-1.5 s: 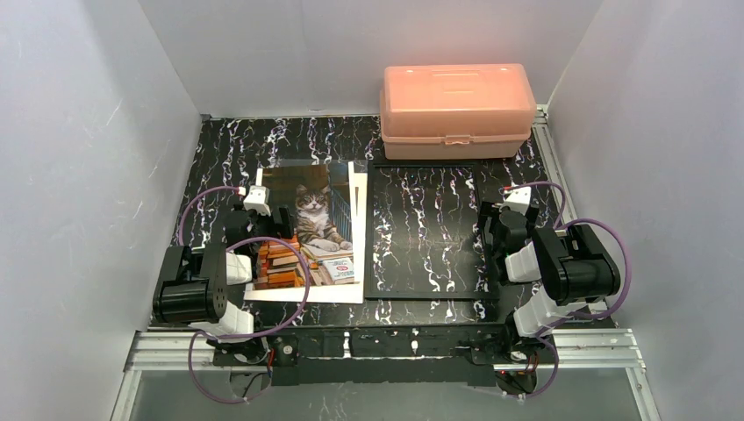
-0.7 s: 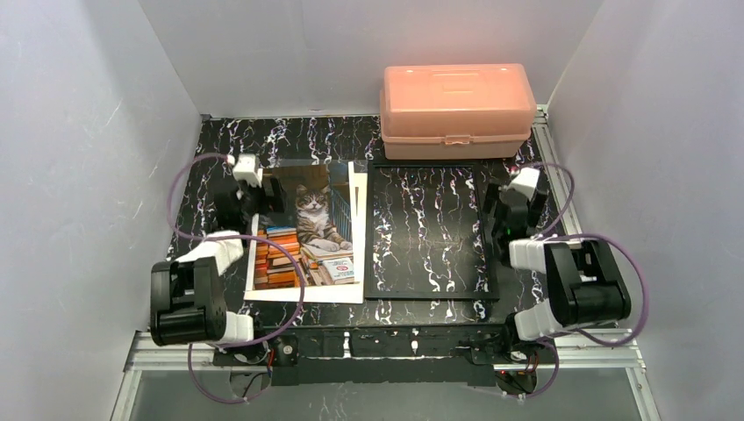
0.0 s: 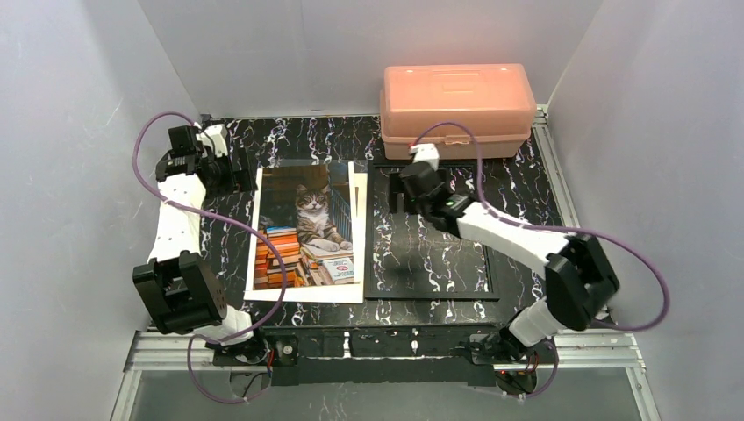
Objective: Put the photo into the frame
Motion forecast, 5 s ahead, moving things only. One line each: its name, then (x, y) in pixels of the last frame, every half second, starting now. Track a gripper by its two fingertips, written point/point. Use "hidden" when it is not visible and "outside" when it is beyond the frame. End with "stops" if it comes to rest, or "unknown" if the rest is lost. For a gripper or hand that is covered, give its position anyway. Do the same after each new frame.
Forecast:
black picture frame: (428, 229) (428, 229) (428, 229) (428, 229) (431, 228) (424, 222) (398, 209) (378, 211) (430, 229) stops
left gripper: (250, 190)/(244, 151) (248, 197)/(243, 158) (245, 205)/(242, 164) (249, 204)/(242, 162) (259, 205)/(254, 164) (273, 206)/(263, 164) (294, 207)/(280, 163) (325, 211)/(318, 166) (347, 205)/(337, 163) (323, 199)/(310, 161) (306, 198)/(291, 161)
right gripper: (393, 212)/(394, 176) (383, 226)/(378, 203) (372, 241)/(362, 230) (372, 241)/(362, 230) (375, 237)/(366, 229) (372, 223)/(363, 215) (362, 199)/(354, 191) (354, 176)/(352, 164) (366, 178)/(389, 135) (375, 218)/(376, 195) (378, 248)/(365, 240)

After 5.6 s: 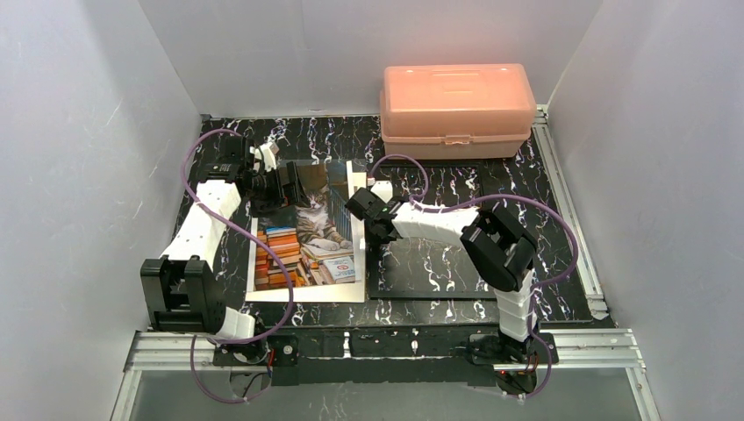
black picture frame: (431, 229) (415, 216) (386, 203) (382, 196) (377, 189) (387, 186) (388, 186) (390, 186) (392, 186) (394, 190) (406, 209)
left gripper: (307, 202)/(293, 164) (319, 203)/(300, 164) (332, 198)/(316, 162) (341, 183)/(324, 145) (349, 168)/(333, 127) (371, 153)/(348, 113) (375, 154)/(355, 113) (378, 154)/(361, 114) (380, 155)/(364, 114) (365, 155)/(347, 114) (340, 164)/(322, 123)
right gripper: (375, 249)/(366, 243) (365, 221)/(356, 217) (346, 197)/(339, 191) (352, 184)/(347, 178) (359, 172)/(356, 165) (380, 163)/(378, 156) (383, 164)/(384, 140) (385, 166)/(388, 125) (386, 168)/(388, 122) (395, 175)/(394, 135) (424, 203)/(421, 178)

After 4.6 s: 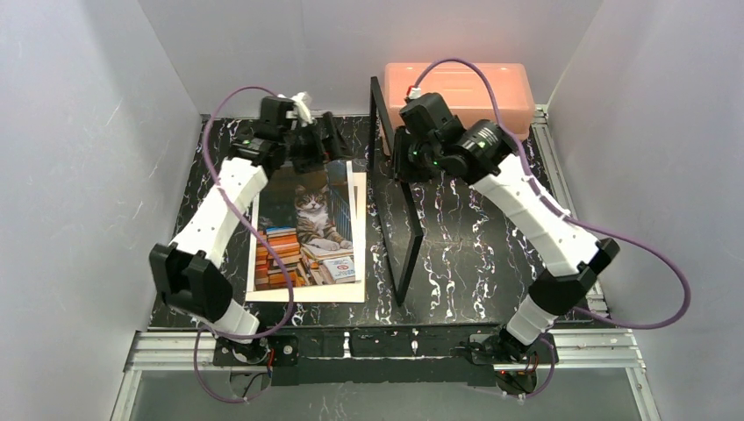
black picture frame: (394, 193) (411, 215) (419, 227) (420, 227) (427, 239) (430, 248) (430, 248) (426, 243) (413, 232) (401, 220) (391, 201)
left gripper: (349, 155)/(330, 114) (337, 167)/(319, 126) (328, 176)/(311, 136) (325, 184)/(311, 143) (326, 194)/(316, 154) (327, 198)/(319, 159) (325, 195)/(316, 155) (316, 190)/(305, 151) (308, 191)/(294, 151) (300, 192)/(282, 151) (298, 190)/(277, 151)
right gripper: (398, 178)/(398, 138) (433, 213)/(429, 192) (457, 235)/(451, 226) (464, 243)/(459, 233) (470, 253)/(464, 242) (460, 249)/(451, 230) (424, 251)/(423, 221) (385, 257)/(388, 227) (369, 248)/(368, 226) (353, 238)/(349, 226) (350, 215)/(345, 208)

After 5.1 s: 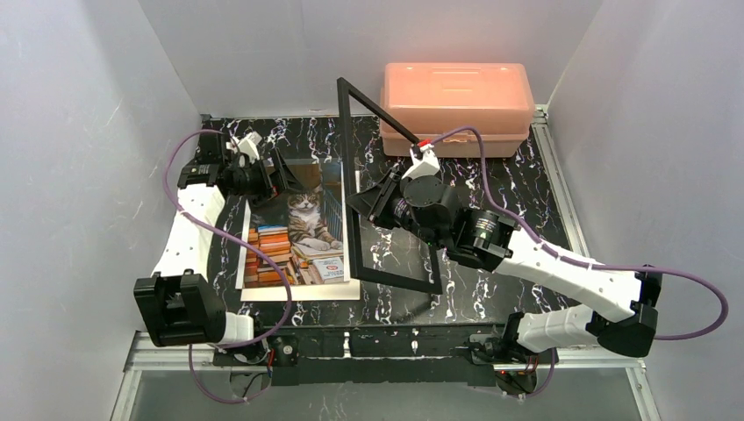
black picture frame: (388, 194) (336, 178) (314, 169) (337, 179) (367, 194) (372, 201) (379, 225) (396, 238) (428, 234) (434, 242) (435, 247)
left gripper: (299, 190)/(277, 151) (314, 198)/(307, 160) (320, 206)/(314, 178) (321, 209)/(312, 189) (321, 213)/(311, 199) (322, 219)/(312, 205) (327, 234)/(318, 222) (346, 238)/(336, 231) (375, 240)/(364, 236) (380, 242)/(370, 238) (367, 228)/(354, 221)
right gripper: (352, 206)/(348, 199) (320, 186)/(315, 180) (308, 176)/(304, 170) (362, 182)/(357, 176) (408, 198)/(402, 189) (417, 218)/(414, 205) (425, 236)/(440, 205) (431, 230)/(442, 199) (438, 228)/(448, 197) (437, 232)/(448, 200) (427, 229)/(436, 199)

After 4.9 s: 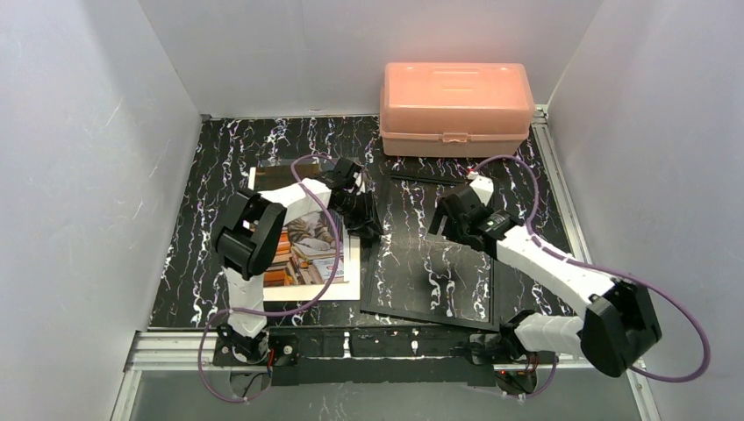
left gripper: (381, 238)/(369, 236) (274, 158)/(257, 124) (229, 185)/(210, 149) (230, 208)/(217, 177) (232, 214)/(225, 189) (239, 220)/(237, 199) (247, 227)/(249, 211) stops
right gripper: (431, 233)/(443, 200) (397, 206)/(388, 194) (386, 209)/(377, 199) (376, 204)/(367, 192) (343, 178)/(340, 152) (333, 166)/(334, 134) (342, 168)/(344, 138) (334, 166)/(339, 136) (331, 166)/(344, 139) (326, 161)/(346, 136) (326, 169)/(343, 150)

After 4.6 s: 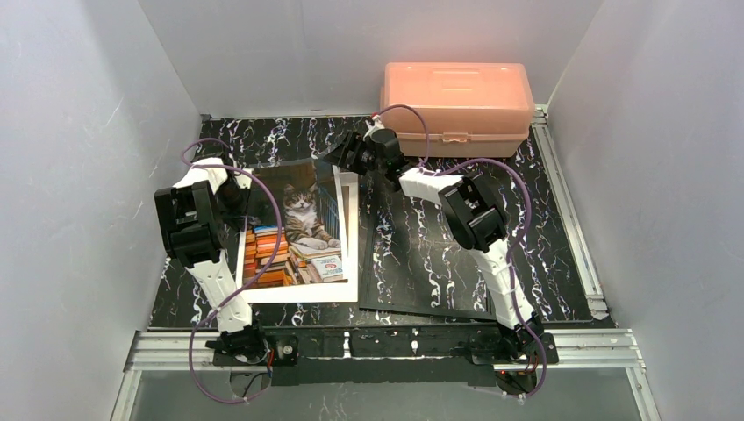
cat photo: (294, 223) (292, 226) (289, 228) (289, 229) (290, 229) (293, 232) (298, 238) stops
clear plastic sheet: (299, 220) (296, 221) (293, 223) (293, 223) (302, 216) (343, 209) (402, 211) (407, 219) (412, 228) (415, 243) (416, 250)
left gripper: (244, 228)/(248, 214) (244, 228)/(248, 214) (244, 228)/(249, 214) (244, 228)/(249, 214) (245, 229)/(250, 214) (246, 221)/(253, 203) (275, 203)/(285, 172) (303, 208)/(313, 175) (331, 215)/(341, 177) (352, 244)/(369, 208) (350, 250)/(370, 217)
right gripper: (324, 159)/(346, 135) (327, 172)/(341, 155) (330, 184)/(336, 175) (335, 192)/(337, 187) (346, 184)/(348, 180) (380, 169)/(381, 164) (423, 166)/(425, 162) (436, 174)/(439, 169) (449, 183)/(451, 178) (456, 209)/(459, 204) (462, 220)/(466, 216)

